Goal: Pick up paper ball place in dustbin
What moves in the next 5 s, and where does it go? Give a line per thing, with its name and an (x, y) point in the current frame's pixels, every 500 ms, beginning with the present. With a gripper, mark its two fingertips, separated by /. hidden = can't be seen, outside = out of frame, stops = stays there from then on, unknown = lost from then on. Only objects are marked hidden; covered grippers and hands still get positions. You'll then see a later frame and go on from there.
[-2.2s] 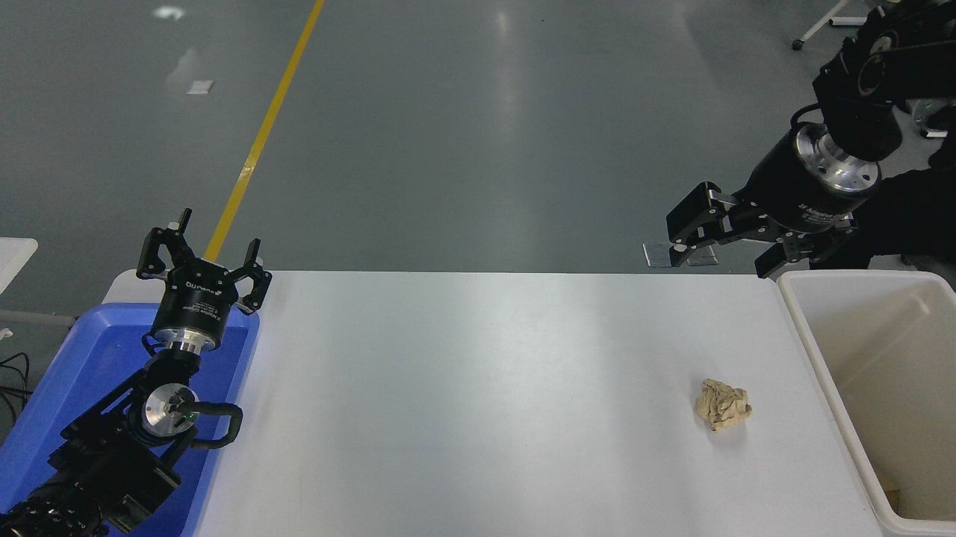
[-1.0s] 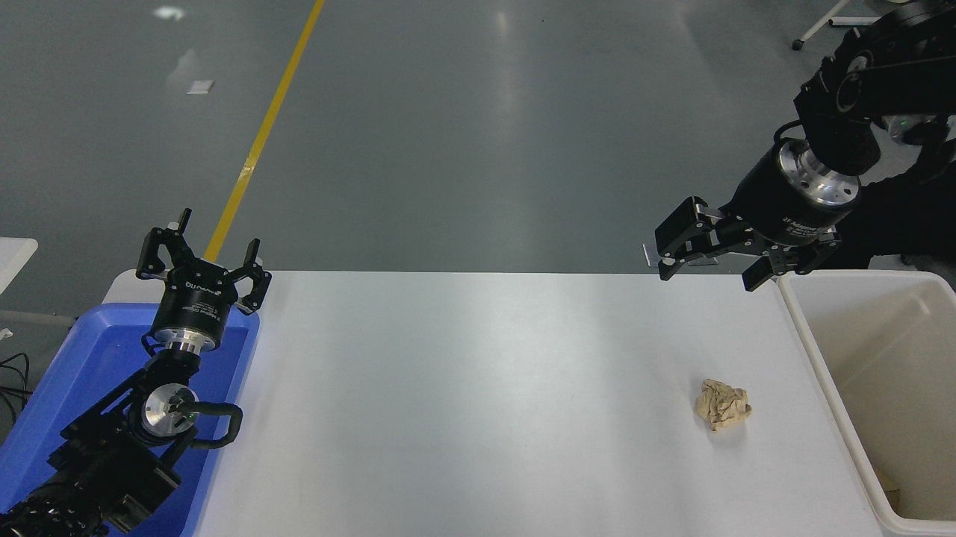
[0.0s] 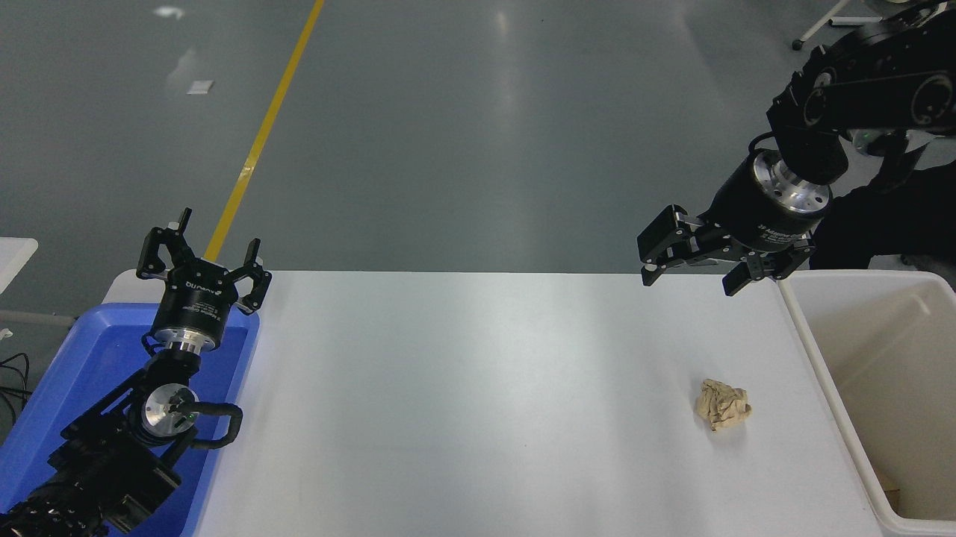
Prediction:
crumpled brown paper ball: (723, 406) (723, 406) (723, 406) (723, 406) (723, 406) (723, 406) (723, 406) (722, 408) (726, 409) (736, 357) (739, 261)
robot's right gripper: (653, 279)/(728, 290) (650, 263)/(725, 275) (637, 286)/(709, 298) (652, 323)/(717, 334) (693, 348)/(757, 355) (698, 372)/(759, 384) (700, 380)/(760, 395) (704, 390)/(758, 405) (731, 416)/(731, 416) (750, 369)/(750, 369) (746, 256)/(746, 256)

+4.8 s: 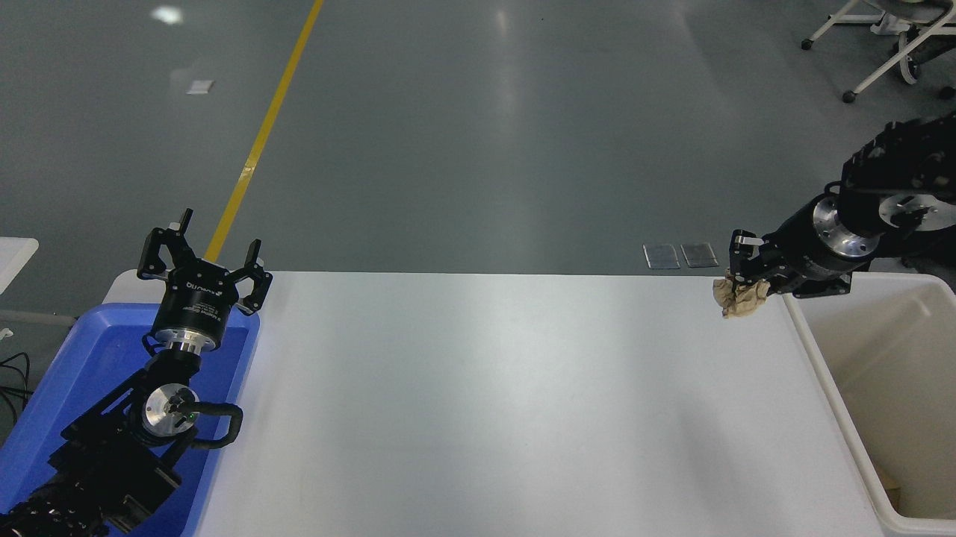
crumpled brown paper ball: (741, 294) (736, 214) (756, 200) (822, 212) (889, 276) (936, 361) (944, 395) (902, 419) hidden hidden hidden
robot's right gripper: (749, 298)/(749, 298) (744, 214)/(744, 214) (754, 202)/(754, 202) (835, 206)/(835, 206) (899, 285)/(899, 285) (948, 360)/(948, 360) outside (949, 369)/outside (906, 310)/(948, 361) (777, 206)/(818, 248) (668, 202)/(722, 230)

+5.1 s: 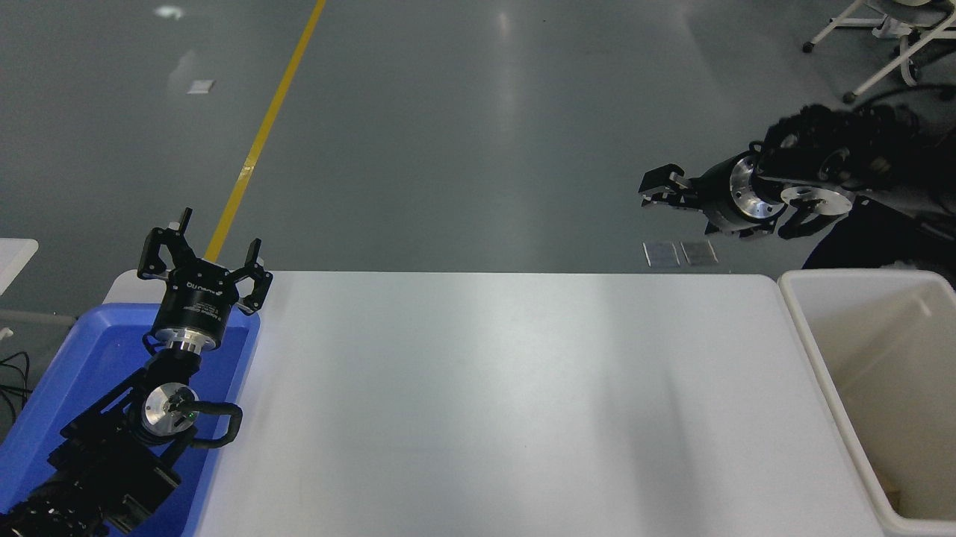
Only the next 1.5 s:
robot's right gripper: (649, 206)/(707, 233) (618, 234)/(687, 253) (612, 276)/(691, 290) (594, 310)/(678, 316)

